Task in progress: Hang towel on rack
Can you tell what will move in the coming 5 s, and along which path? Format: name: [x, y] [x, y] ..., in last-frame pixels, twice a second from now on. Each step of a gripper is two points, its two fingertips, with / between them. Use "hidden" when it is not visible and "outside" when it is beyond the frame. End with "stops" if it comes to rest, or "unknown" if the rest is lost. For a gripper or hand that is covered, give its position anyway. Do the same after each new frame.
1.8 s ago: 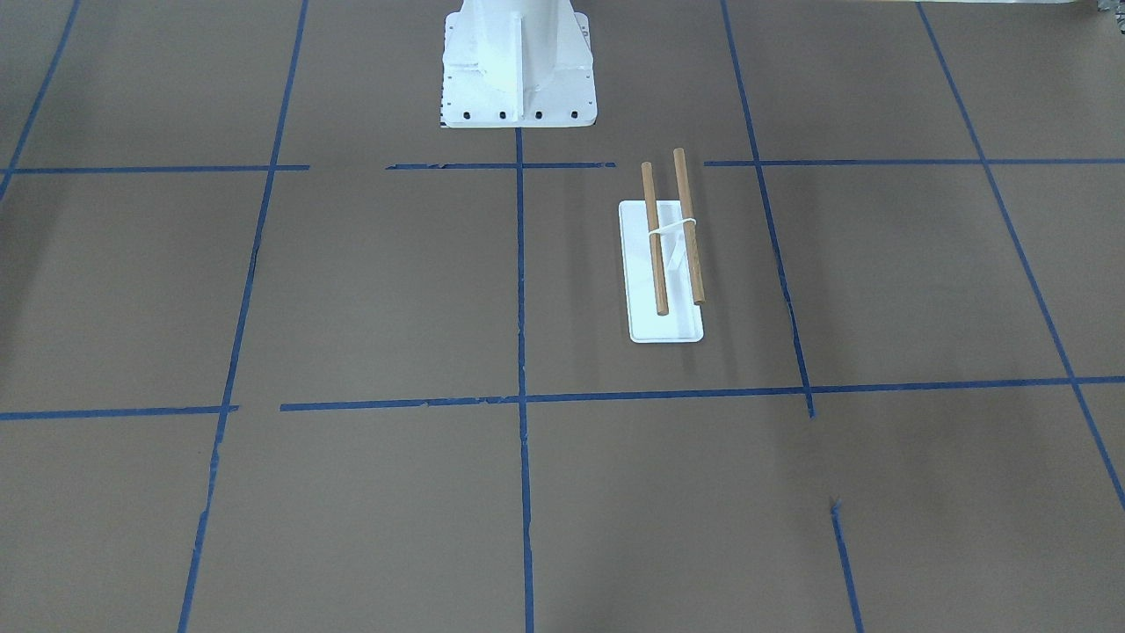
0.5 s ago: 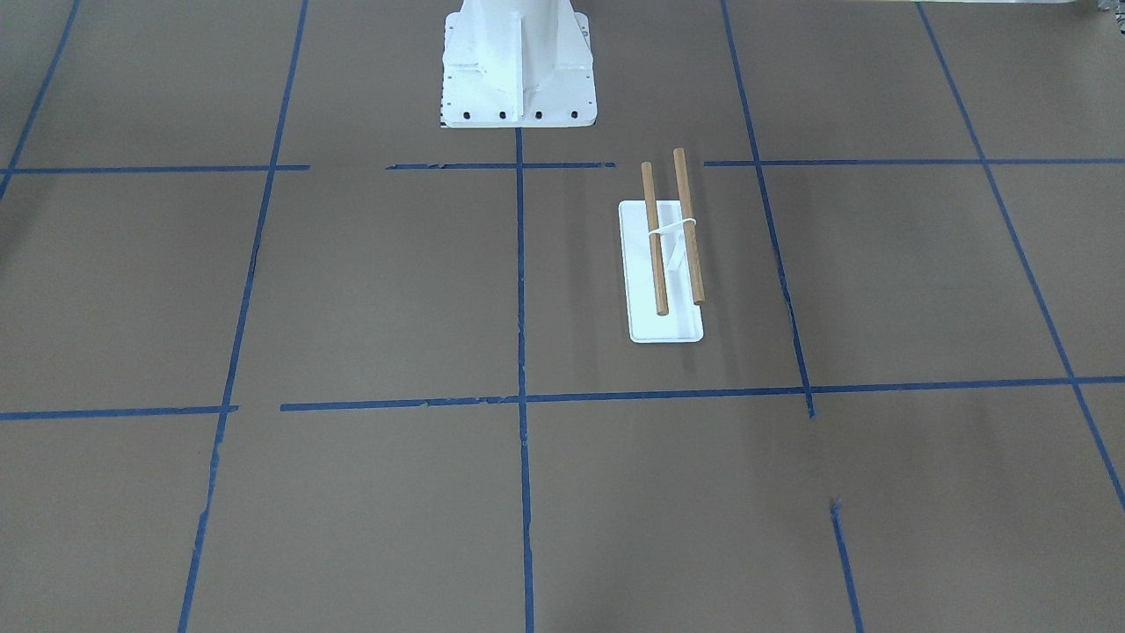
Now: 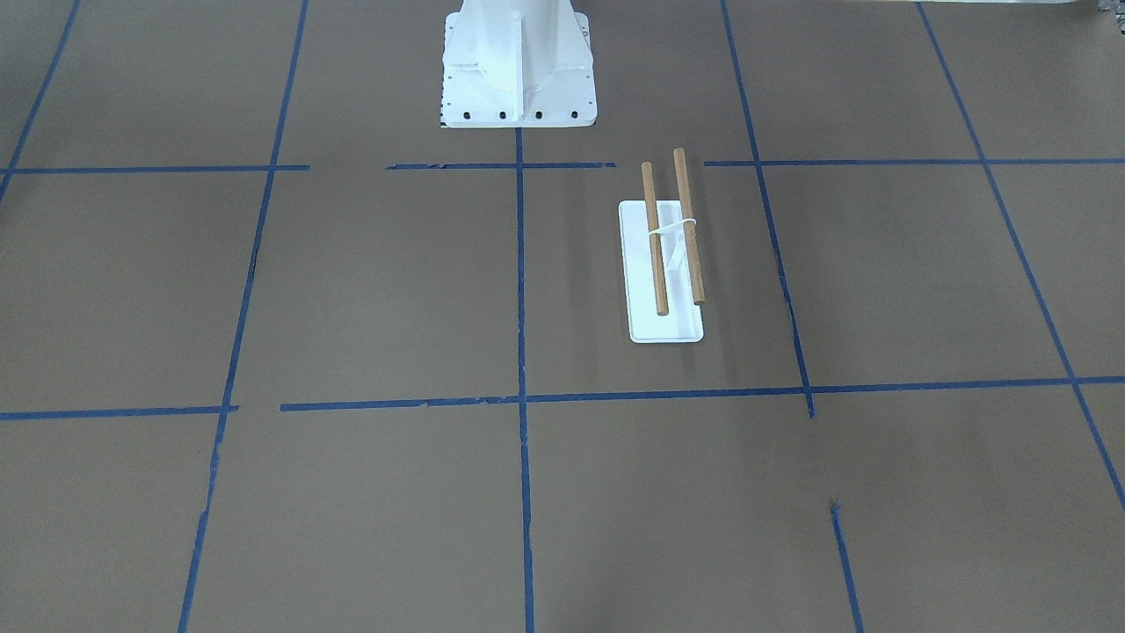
purple towel: hidden hidden hidden hidden hidden hidden hidden hidden [105, 332] [297, 273] [468, 217]
robot's left gripper: outside outside outside outside outside outside outside outside outside/[1087, 284] [958, 331]/[894, 297] [721, 283]/[666, 238]
robot's right gripper: outside outside outside outside outside outside outside outside [73, 300]/[67, 303] [321, 248]/[316, 251] [452, 187]/[448, 190]

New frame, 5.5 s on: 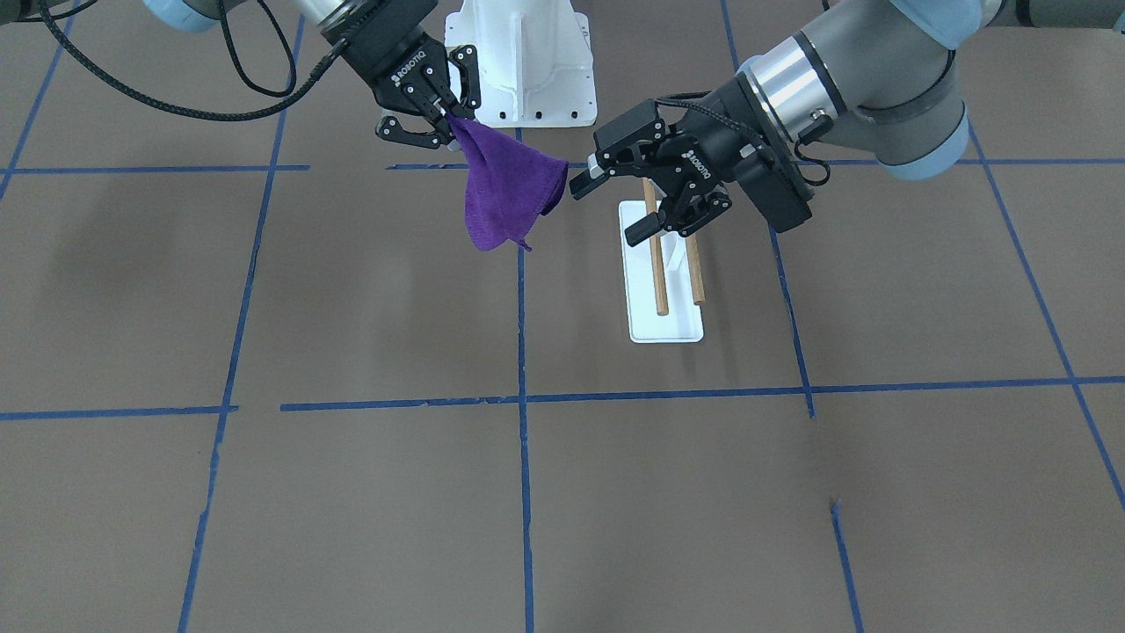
purple towel: [508, 183] [513, 181] [512, 181] [513, 183] [518, 188] [523, 194] [526, 203] [531, 209] [553, 198] [576, 188] [599, 188]
robot's left gripper: [627, 241]/[575, 195] [570, 198]/[522, 153] [542, 176]/[498, 136] [520, 163]/[503, 149] [511, 151]/[509, 149] [512, 151]/[510, 149] [512, 145]/[510, 143] [524, 160]/[522, 158] [527, 163]/[525, 162] [573, 138]/[571, 137] [596, 145]/[594, 145]
robot's right gripper: [485, 157]/[481, 161] [490, 154]/[486, 157] [490, 154]/[486, 158] [489, 154]/[485, 158] [486, 154]/[481, 159] [470, 133]/[431, 170] [341, 177]/[272, 219] [164, 231]/[75, 261] outside outside outside

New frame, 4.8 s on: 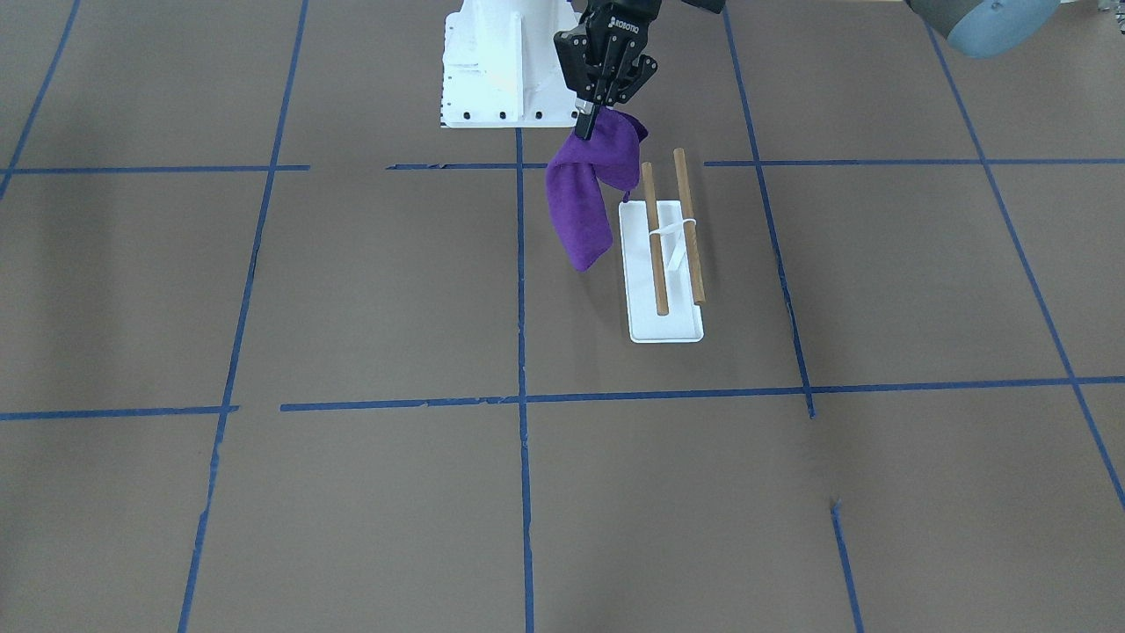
purple towel: [589, 181] [613, 199] [653, 221] [666, 234] [670, 243] [661, 244] stops
robot's left gripper: [586, 140]/[584, 139] [620, 158]/[618, 158] [692, 196]/[691, 197] [742, 240]/[741, 242] [750, 251]/[745, 256] [775, 214]/[743, 241] [773, 179]/[720, 212] [793, 173]/[730, 195] [887, 209]/[810, 217] [1060, 245]/[973, 240] outside

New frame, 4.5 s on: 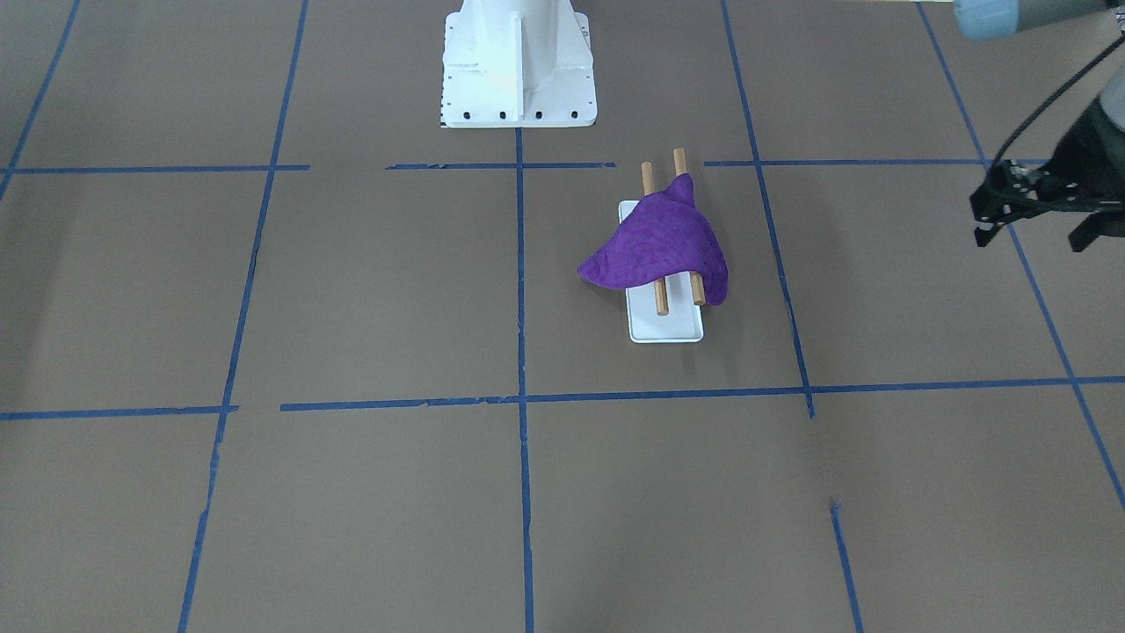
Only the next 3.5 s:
robot's left gripper: [1069, 246]/[981, 240] outside outside outside stops

